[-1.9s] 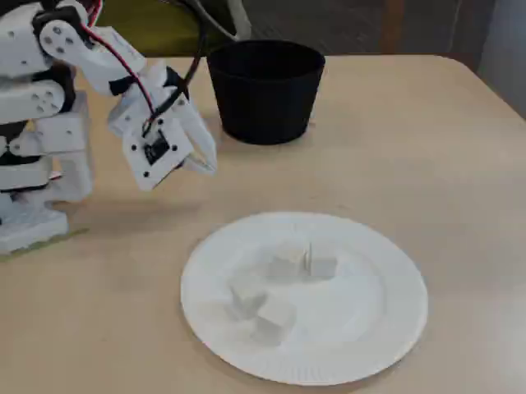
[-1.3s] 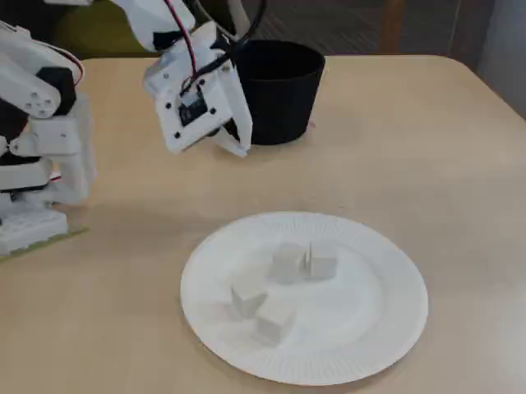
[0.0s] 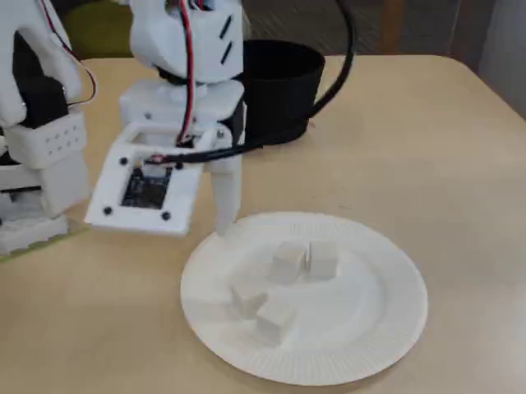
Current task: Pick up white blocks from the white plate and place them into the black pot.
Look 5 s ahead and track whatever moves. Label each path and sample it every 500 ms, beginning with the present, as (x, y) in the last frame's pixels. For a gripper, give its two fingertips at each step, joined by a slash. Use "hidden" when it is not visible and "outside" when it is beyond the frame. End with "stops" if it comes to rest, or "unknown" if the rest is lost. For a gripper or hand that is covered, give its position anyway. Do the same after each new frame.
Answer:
white block: (248, 295) (248, 295) (248, 295) hidden hidden hidden (358, 149) hidden (284, 31) hidden hidden
gripper: (186, 232)/(218, 235) (204, 255)/(269, 252) (213, 271)/(281, 266) (203, 290)/(268, 287) (224, 299)/(276, 294) (253, 303)/(274, 300) (358, 169)/(382, 159) (311, 14)/outside (291, 42)/(298, 28) (275, 50)/(285, 35) (251, 186)/(251, 186)

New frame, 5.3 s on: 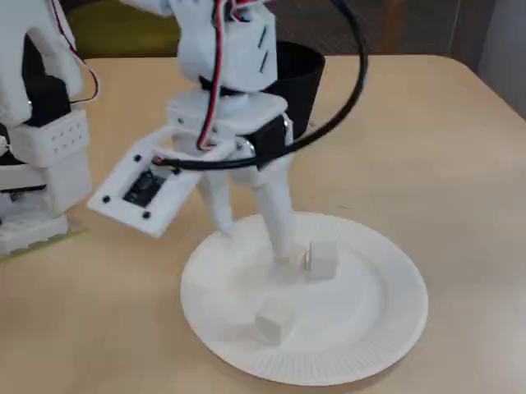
white block: (275, 320) (275, 320) (277, 318) (365, 129) hidden hidden hidden hidden hidden hidden hidden
gripper: (229, 237)/(271, 253) (216, 278)/(278, 315) (248, 321)/(274, 334) (395, 196)/(419, 188) outside (268, 48)/(275, 34) (270, 65)/(273, 61) (307, 110)/(307, 110) (226, 179)/(249, 187) (223, 236)/(280, 267) (260, 252)/(309, 272)

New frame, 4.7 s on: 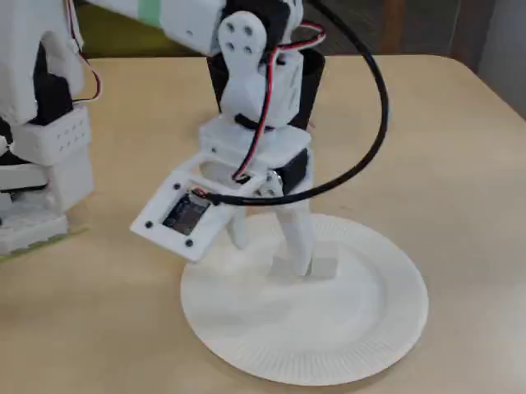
white block: (288, 261) (288, 261) (302, 264) (357, 88) hidden hidden hidden hidden hidden hidden hidden
white block: (323, 259) (323, 259) (331, 255) stops
gripper: (238, 248)/(292, 274) (269, 255)/(314, 273) (294, 274)/(312, 280) (377, 160)/(397, 152) (290, 5)/outside (251, 58)/(260, 42) (276, 33)/(276, 33) (294, 132)/(294, 132) (301, 209)/(327, 187) (310, 246)/(346, 217) (326, 270)/(352, 250)

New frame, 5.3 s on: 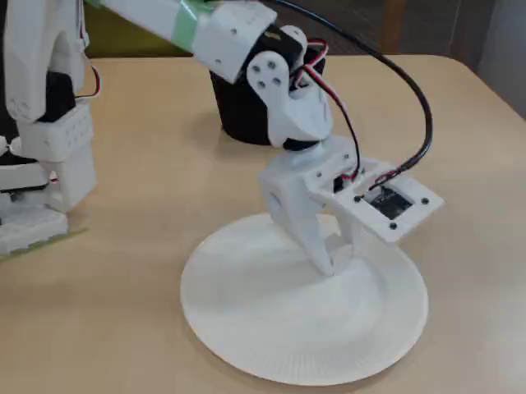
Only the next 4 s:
white block: (337, 252) (451, 125) hidden hidden hidden hidden hidden hidden hidden
gripper: (333, 271)/(347, 259) (496, 69)/(510, 43) outside (261, 33)/(264, 17) (257, 46)/(261, 30) (274, 59)/(287, 16) (281, 13)/(281, 13) (227, 118)/(227, 118) (220, 174)/(220, 174)

